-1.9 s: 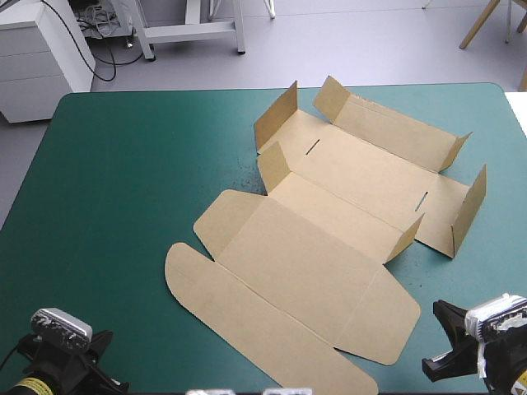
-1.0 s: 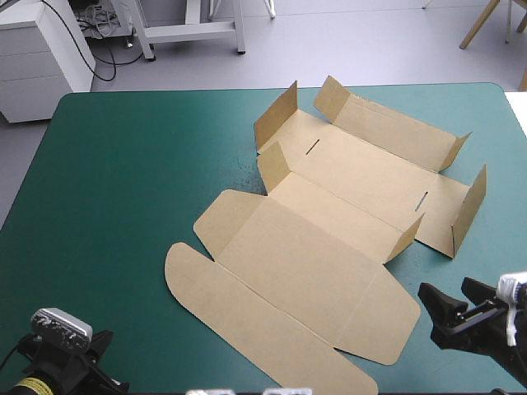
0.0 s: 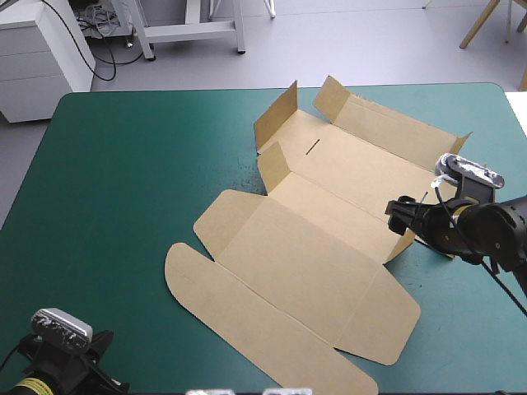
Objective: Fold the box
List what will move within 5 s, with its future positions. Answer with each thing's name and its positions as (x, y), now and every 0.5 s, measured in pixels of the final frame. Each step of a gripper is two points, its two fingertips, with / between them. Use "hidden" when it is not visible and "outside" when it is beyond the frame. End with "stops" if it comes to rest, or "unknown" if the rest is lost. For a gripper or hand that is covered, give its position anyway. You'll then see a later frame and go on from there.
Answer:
brown cardboard box: (326, 232) (326, 232) (326, 232) (326, 232) (327, 233) (331, 233) (332, 224) (319, 225) (295, 233) (278, 248) (276, 256)
left gripper: (110, 333)/(103, 332) (110, 333)/(103, 332) (110, 333)/(103, 332) (110, 333)/(103, 332) (110, 333)/(103, 332) (108, 326)/(101, 325) (102, 301)/(95, 299) (103, 289)/(96, 286) stops
right gripper: (393, 228)/(427, 239) (400, 222)/(446, 249) (388, 224)/(433, 251) (392, 232)/(416, 245) (403, 239)/(407, 241) (406, 229)/(410, 230) (395, 195)/(399, 195) (359, 169)/(362, 167) (314, 165)/(315, 161) (286, 175)/(286, 171) (278, 182)/(278, 174)

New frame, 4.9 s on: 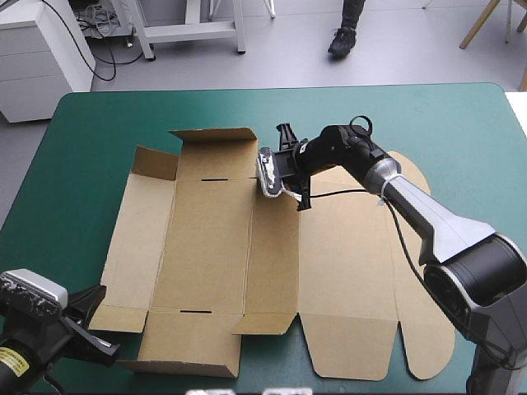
left gripper: (105, 289)/(98, 286) (105, 290)/(98, 287) (105, 288)/(98, 285) (108, 285)/(102, 283) (121, 276)/(115, 272) (136, 227)/(133, 220) (103, 189)/(102, 181) (47, 182)/(41, 180) (68, 202)/(48, 214) (104, 232)/(72, 254) (138, 246)/(104, 257)
right gripper: (278, 181)/(278, 177) (278, 186)/(275, 159) (282, 164)/(279, 134) (355, 149)/(362, 129) (422, 181)/(436, 165) (426, 233)/(435, 214) (428, 264)/(434, 244) (428, 263)/(434, 243) (428, 259)/(434, 239) stops

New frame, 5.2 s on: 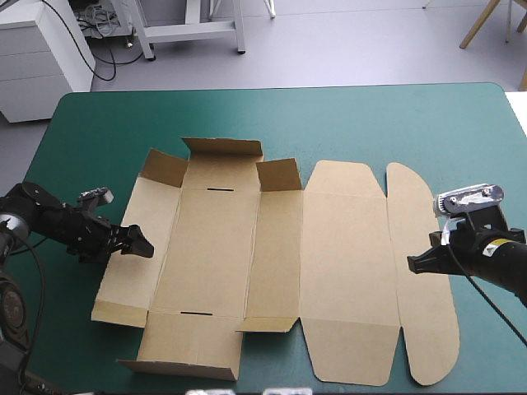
brown cardboard box: (278, 261) (279, 261) (280, 261) (284, 256) (289, 251) (288, 254) (279, 266) (275, 270) stops
left gripper: (152, 252)/(118, 258) (165, 260)/(128, 263) (151, 267)/(143, 267) (169, 227)/(162, 225) (186, 187)/(180, 183) (207, 166)/(203, 160) (233, 170)/(232, 164) (244, 175)/(244, 169) stops
right gripper: (427, 257)/(432, 236) (426, 257)/(431, 236) (426, 256)/(432, 236) (428, 248)/(434, 225) (430, 239)/(437, 214) (436, 223)/(443, 196) (448, 197)/(454, 166) (441, 177)/(457, 162) (424, 148)/(438, 135) (406, 113)/(409, 87) (368, 131)/(378, 109)

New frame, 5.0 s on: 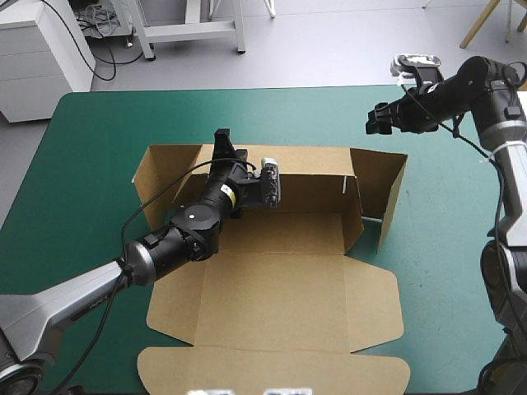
brown cardboard box: (273, 269) (272, 269) (267, 272) (265, 272) (261, 272) (258, 273) (251, 275) (285, 273) (298, 270) stops
left gripper: (244, 174)/(244, 167) (244, 174)/(244, 167) (244, 174)/(244, 167) (244, 174)/(244, 167) (242, 174)/(242, 167) (239, 174)/(239, 166) (233, 175)/(231, 164) (249, 198)/(244, 139) (253, 206)/(242, 130) (256, 210)/(245, 131) (260, 212)/(250, 134)
right gripper: (368, 130)/(378, 109) (370, 150)/(378, 131) (367, 179)/(373, 170) (352, 209)/(354, 204) (344, 218)/(345, 213) (329, 218)/(329, 213) (333, 213)/(333, 207) (341, 210)/(342, 204) (345, 199)/(346, 193) (341, 190)/(342, 183) (335, 180)/(336, 174)

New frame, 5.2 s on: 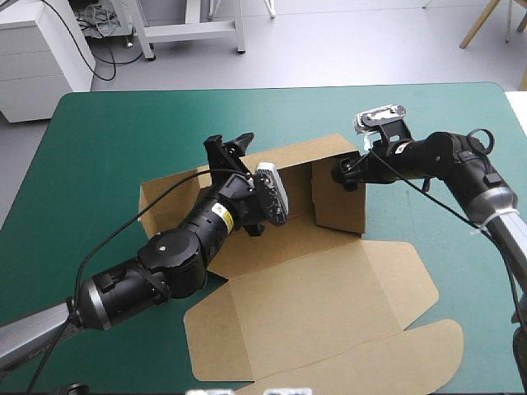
brown cardboard box: (301, 268) (301, 268) (301, 268) (301, 268) (301, 268) (301, 268) (301, 268) (301, 268) (298, 263) (303, 256) (310, 258)
left gripper: (261, 213)/(251, 135) (251, 204)/(237, 125) (239, 195)/(222, 115) (188, 177)/(176, 127) (138, 159)/(129, 139) (104, 160)/(97, 153) (96, 170)/(90, 163) stops
right gripper: (333, 177)/(334, 170) (335, 161)/(336, 154) (336, 146)/(338, 140) (347, 162)/(348, 154) (358, 177)/(358, 168) (353, 200)/(352, 193) (345, 211)/(344, 204) (334, 207)/(345, 201) (336, 180)/(352, 179) (349, 166)/(357, 164) (352, 170)/(359, 168)

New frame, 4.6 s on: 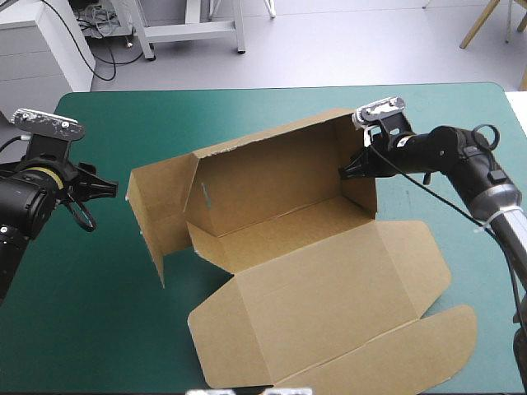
brown cardboard box: (305, 254) (311, 259) (317, 264) (321, 267) (321, 267) (321, 267) (321, 267) (321, 266) (326, 256) (342, 229) (342, 215)
left gripper: (94, 172)/(87, 165) (93, 171)/(87, 165) (93, 170)/(86, 164) (92, 170)/(85, 164) (91, 170)/(84, 165) (91, 170)/(84, 165) (90, 171)/(83, 165) (89, 174)/(82, 167) (86, 179)/(80, 173) (63, 181)/(60, 174) (112, 186)/(111, 180)
right gripper: (352, 164)/(358, 162) (352, 172)/(360, 170) (352, 179)/(361, 177) (358, 174)/(369, 172) (374, 146)/(387, 146) (387, 155)/(400, 153) (359, 172)/(375, 170) (354, 186)/(364, 183) (365, 171)/(371, 169) (395, 136)/(401, 134) (411, 120)/(416, 117)

